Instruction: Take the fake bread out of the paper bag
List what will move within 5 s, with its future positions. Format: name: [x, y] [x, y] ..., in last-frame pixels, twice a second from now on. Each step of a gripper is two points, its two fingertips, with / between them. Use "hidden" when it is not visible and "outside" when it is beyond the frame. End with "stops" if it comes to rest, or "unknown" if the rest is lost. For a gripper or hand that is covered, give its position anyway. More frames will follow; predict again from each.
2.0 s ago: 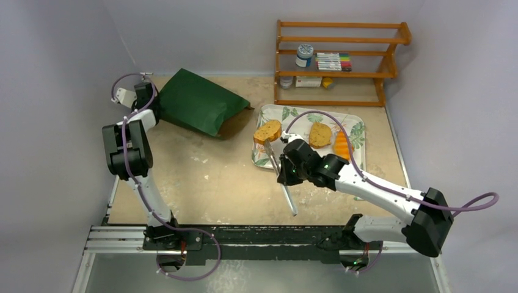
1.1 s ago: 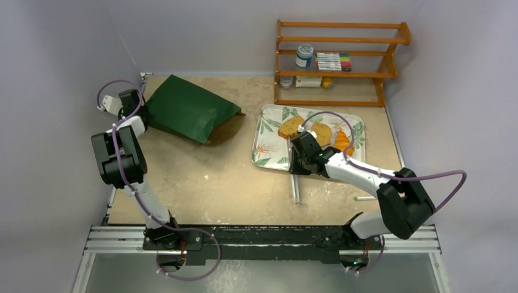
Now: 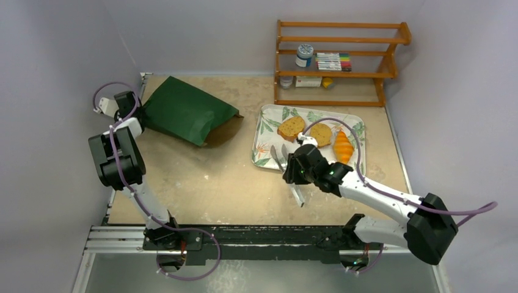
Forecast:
green paper bag: [190, 113] [189, 113] [188, 115] [187, 116] [186, 117] [185, 117] [185, 117] [182, 116] [178, 115] [181, 115] [185, 115]
metal tongs: [289, 175] [276, 172] [264, 166] [252, 159] [240, 152] [228, 144] [216, 136] [212, 133] [209, 130] [216, 134] [226, 139]
robot's right gripper: [284, 176]/[293, 176] [271, 174]/[279, 173] [265, 167]/[273, 165] [248, 157]/[256, 155] [236, 153]/[244, 150] [223, 151]/[230, 148] [217, 138]/[225, 135] [212, 136]/[220, 132] [209, 135]/[217, 130] [212, 132]/[213, 132] [221, 135]/[222, 134]

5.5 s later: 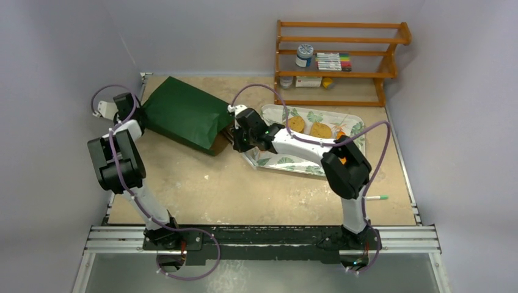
green paper bag: [189, 115] [198, 111] [198, 111] [198, 111] [199, 112] [200, 112] [200, 114] [197, 116] [191, 119] [186, 121] [184, 123]
metal tongs: [236, 145] [256, 163] [277, 169] [284, 178] [279, 165] [276, 158] [280, 161] [273, 162] [259, 160] [244, 158] [234, 165]
small croissant: hidden [229, 134] [252, 131] [270, 143] [273, 129] [272, 123] stops
robot's right gripper: [236, 147]/[238, 146] [255, 165]/[257, 164] [276, 170]/[279, 169] [289, 181]/[292, 181] [278, 170]/[280, 170] [273, 159]/[281, 160] [277, 163]/[287, 165] [275, 169]/[283, 169] [259, 161]/[267, 160] [240, 159]/[248, 156] [231, 163]/[238, 160]

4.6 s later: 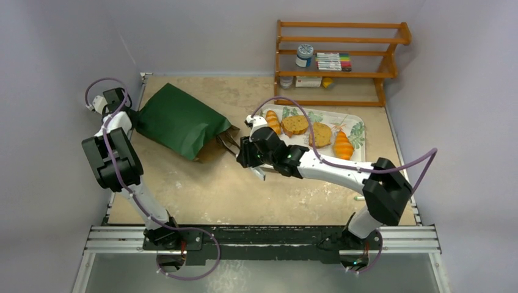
green paper bag: [185, 122] [183, 124] [183, 124] [183, 125] [184, 125] [183, 123] [182, 121] [188, 119] [194, 116] stops
metal tongs: [240, 158] [232, 168] [222, 167] [212, 163] [210, 161] [209, 155] [212, 148] [229, 157] [246, 166] [264, 170] [285, 170]
long orange bread loaf: hidden hidden hidden hidden hidden hidden hidden hidden [219, 138] [236, 139] [262, 138]
robot's right gripper: [238, 159]/[245, 156] [229, 168]/[236, 166] [221, 172]/[228, 169] [208, 164]/[216, 161] [210, 165]/[219, 163] [209, 158]/[217, 155] [211, 150]/[217, 148] [220, 153]/[224, 152] [240, 165]/[245, 163] [262, 167]/[267, 166] [284, 168]/[290, 168]

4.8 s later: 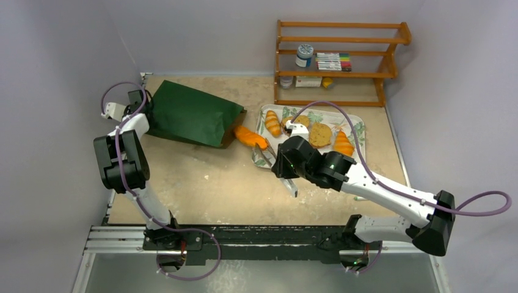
green paper bag: [194, 115] [194, 115] [194, 115] [196, 116] [192, 119] [187, 119] [183, 119] [183, 116] [183, 116] [189, 115] [190, 114]
metal tongs: [276, 169] [300, 171] [296, 179] [295, 184] [299, 190] [302, 191] [303, 191] [305, 193] [306, 189] [298, 181] [287, 175]
long orange bread loaf: [251, 138] [280, 138] stops
robot's left gripper: [143, 124]/[143, 124] [143, 124]/[143, 124] [143, 124]/[143, 123] [144, 125]/[144, 125] [140, 126]/[140, 126] [138, 121]/[139, 121] [135, 113]/[136, 113] [136, 109]/[136, 108] [136, 109]/[136, 109] [138, 116]/[141, 111] [128, 121]/[129, 110]
robot's right gripper: [275, 168]/[281, 167] [299, 169]/[306, 170] [298, 184]/[305, 185] [292, 185]/[302, 187] [295, 187]/[304, 190] [296, 188]/[305, 191] [299, 190]/[307, 192] [300, 191]/[309, 193] [303, 190]/[311, 192] [295, 179]/[303, 180] [283, 173]/[291, 173]

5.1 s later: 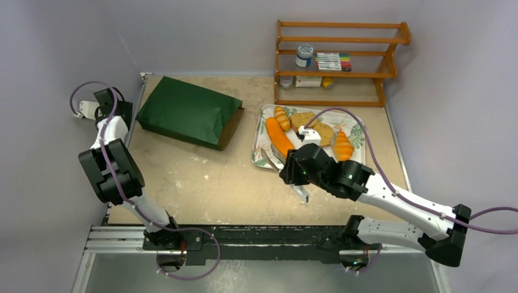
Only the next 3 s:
metal tongs: [286, 174] [263, 165] [238, 145] [226, 144] [226, 148] stops
robot's left gripper: [127, 121]/[128, 109] [125, 101]/[128, 88] [129, 131]/[133, 118] [131, 144]/[135, 132] [131, 149]/[136, 138] [128, 142]/[133, 131] [170, 120]/[178, 113]
robot's right gripper: [281, 173]/[290, 172] [258, 165]/[267, 163] [234, 146]/[242, 144] [223, 147]/[230, 145] [220, 152]/[233, 147] [228, 128]/[252, 122] [279, 107]/[307, 113]

